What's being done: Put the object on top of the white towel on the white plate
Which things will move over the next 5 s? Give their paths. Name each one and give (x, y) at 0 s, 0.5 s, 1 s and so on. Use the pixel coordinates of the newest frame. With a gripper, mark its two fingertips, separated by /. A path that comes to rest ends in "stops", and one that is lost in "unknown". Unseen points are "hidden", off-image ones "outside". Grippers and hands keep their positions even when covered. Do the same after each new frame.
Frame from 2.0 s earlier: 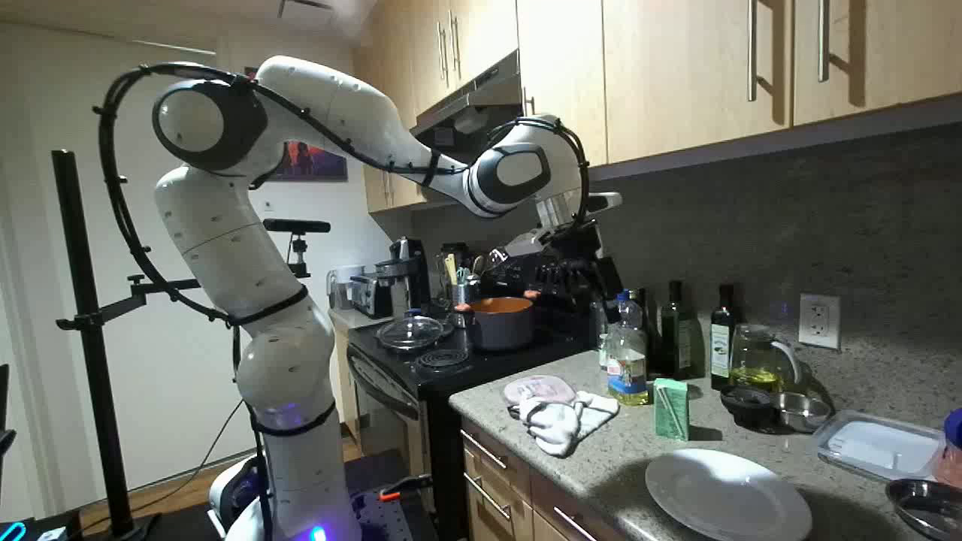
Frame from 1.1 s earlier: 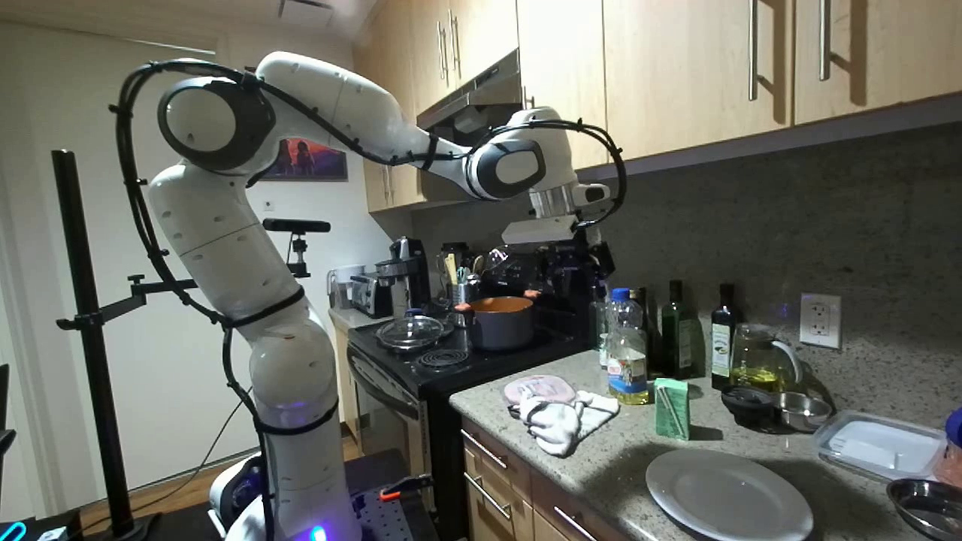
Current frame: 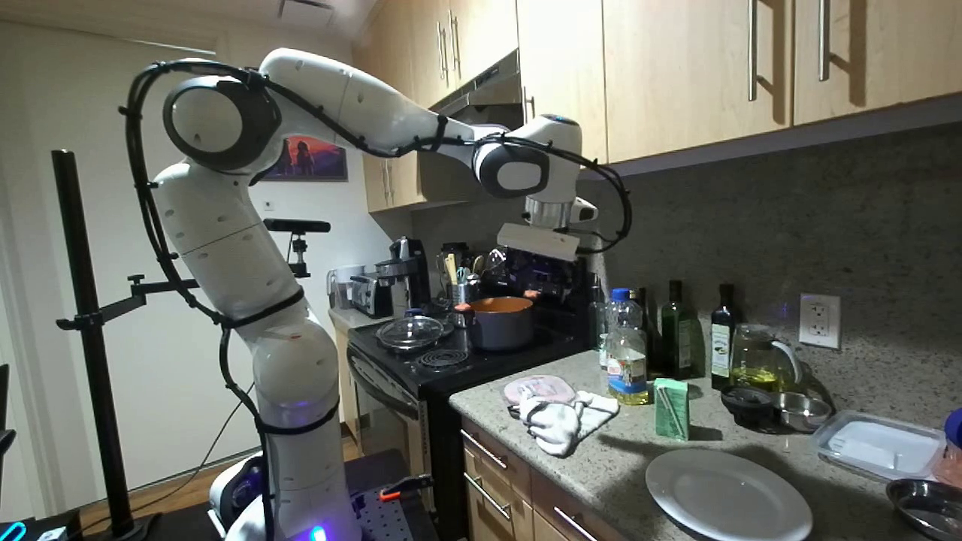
gripper: (561, 301)/(521, 291) (523, 280)/(490, 262) (531, 290)/(508, 262) (563, 314)/(544, 283) (572, 333)/(551, 302) (565, 343)/(545, 311) (558, 354)/(540, 322) (552, 384)/(536, 350) (559, 401)/(542, 367) (554, 407)/(536, 373) (554, 408)/(536, 374)

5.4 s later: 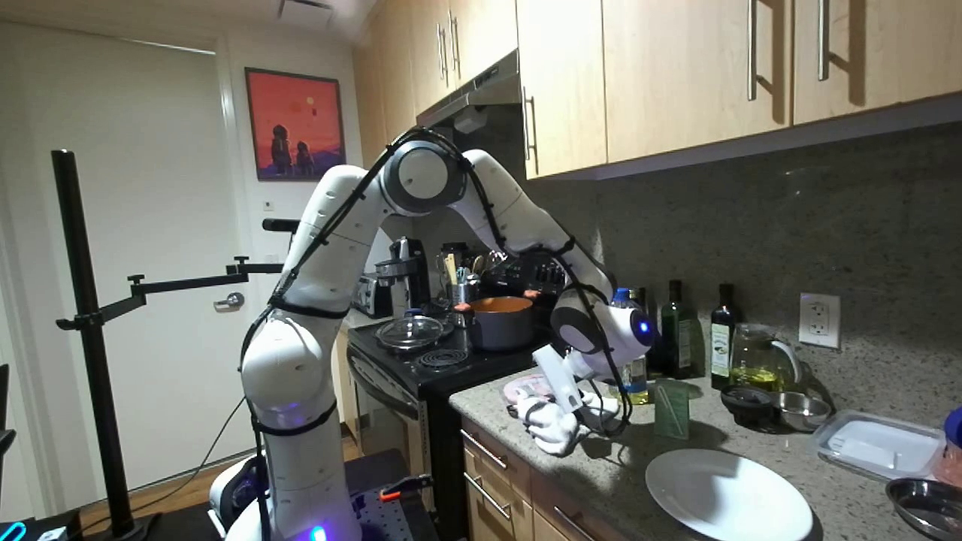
pink plastic lid: (538, 391) (538, 391) (538, 391) (535, 388) (531, 385) (530, 383) (529, 380) (528, 378) stops
gripper: (550, 401)/(532, 369) (542, 391)/(523, 362) (563, 401)/(543, 370) (561, 410)/(542, 378) (550, 405)/(533, 373) (542, 401)/(526, 370) (548, 393)/(531, 363) (553, 380)/(535, 351) (548, 377)/(530, 348) (539, 369)/(522, 340) (538, 370)/(522, 341)

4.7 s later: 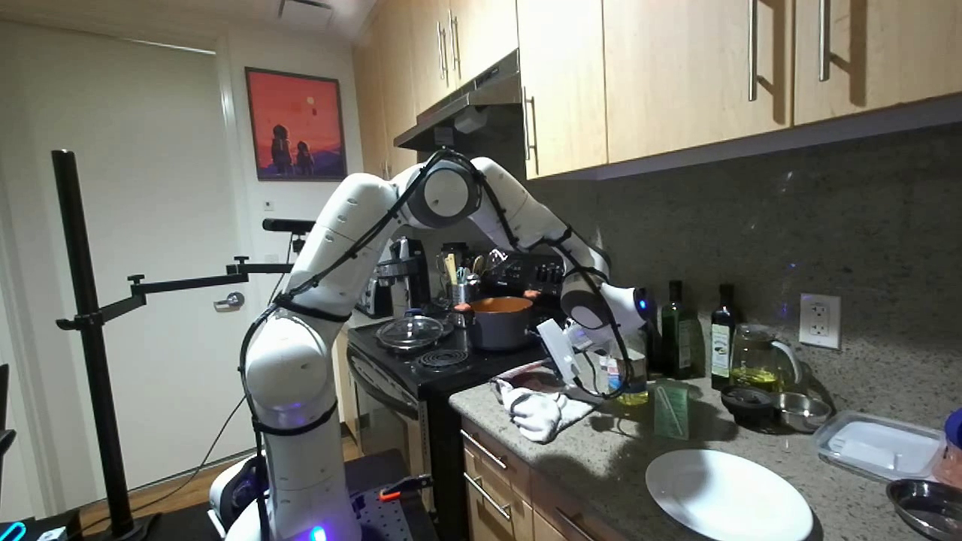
gripper: (538, 369)/(522, 341) (536, 372)/(522, 342) (536, 384)/(521, 354) (537, 390)/(520, 361) (538, 397)/(520, 369) (536, 398)/(518, 370) (529, 394)/(511, 365) (529, 387)/(511, 359) (531, 381)/(513, 353) (536, 377)/(517, 350) (541, 375)/(520, 350)

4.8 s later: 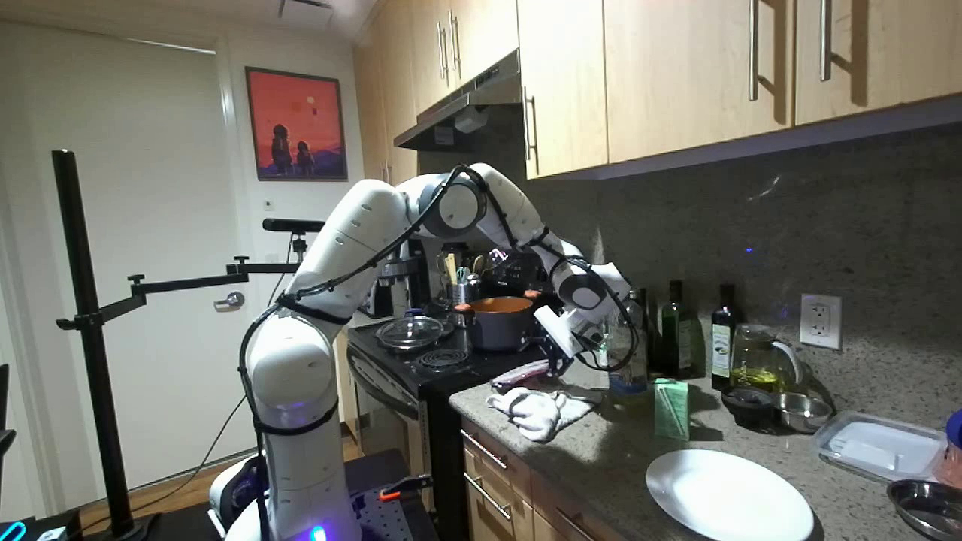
pink plastic lid: (522, 373) (520, 369) (518, 364) (516, 361) (513, 360) (510, 359) (506, 361) (504, 362) (504, 362) (506, 357) (510, 351)
gripper: (540, 377)/(520, 352) (539, 371)/(519, 349) (531, 363)/(522, 354) (527, 357)/(522, 352) (527, 353)/(522, 348) (526, 340)/(520, 335) (513, 346)/(507, 340) (510, 348)/(505, 344) (511, 349)/(507, 345) (517, 340)/(512, 336) (527, 333)/(523, 328)

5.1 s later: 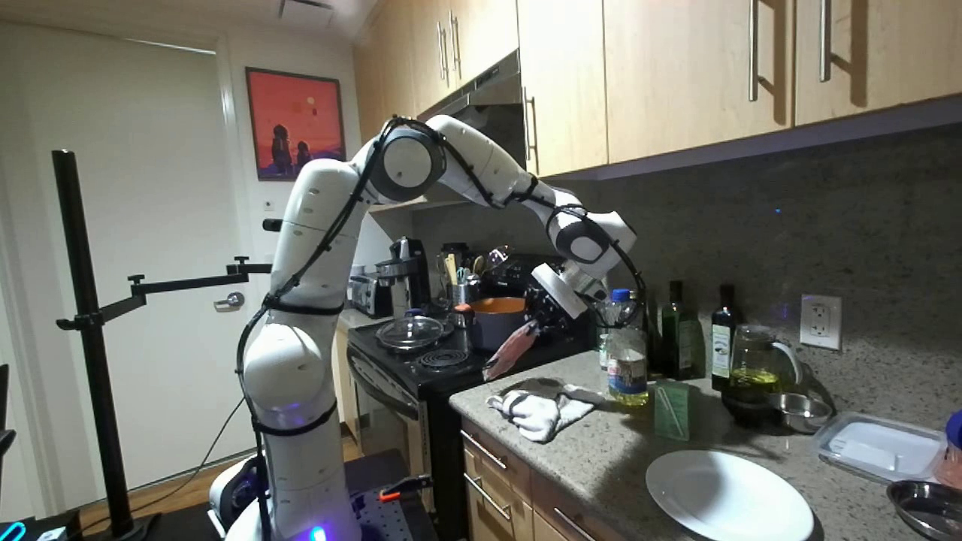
pink plastic lid: (511, 350) (519, 349) (522, 349) (522, 349) (527, 353) (533, 356) (573, 355) (602, 354) (638, 365) (709, 382) hidden
gripper: (528, 334)/(524, 329) (537, 335)/(533, 329) (542, 337)/(538, 331) (546, 337)/(542, 330) (550, 343)/(546, 336) (554, 347)/(550, 340) (600, 347)/(597, 339) (630, 348)/(627, 339) (657, 364)/(655, 353) (677, 392)/(676, 381) (690, 420)/(690, 408)

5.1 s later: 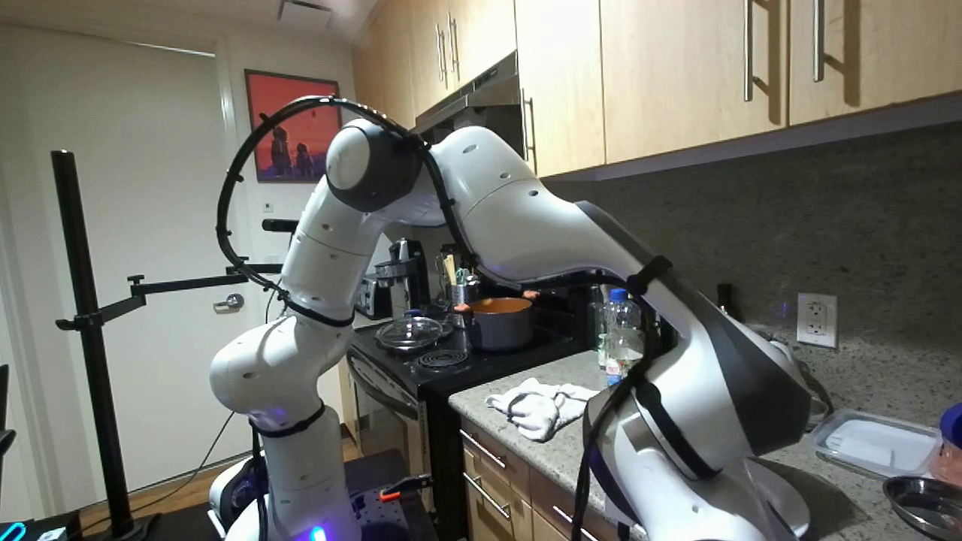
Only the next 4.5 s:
gripper: (694, 429)/(694, 418) (699, 461)/(700, 450) (705, 489)/(706, 477) (694, 488)/(695, 476) (693, 489)/(694, 478) (694, 494)/(695, 483) (698, 492)/(699, 481) (699, 496)/(700, 484) (702, 500)/(702, 488) (705, 504)/(705, 492)

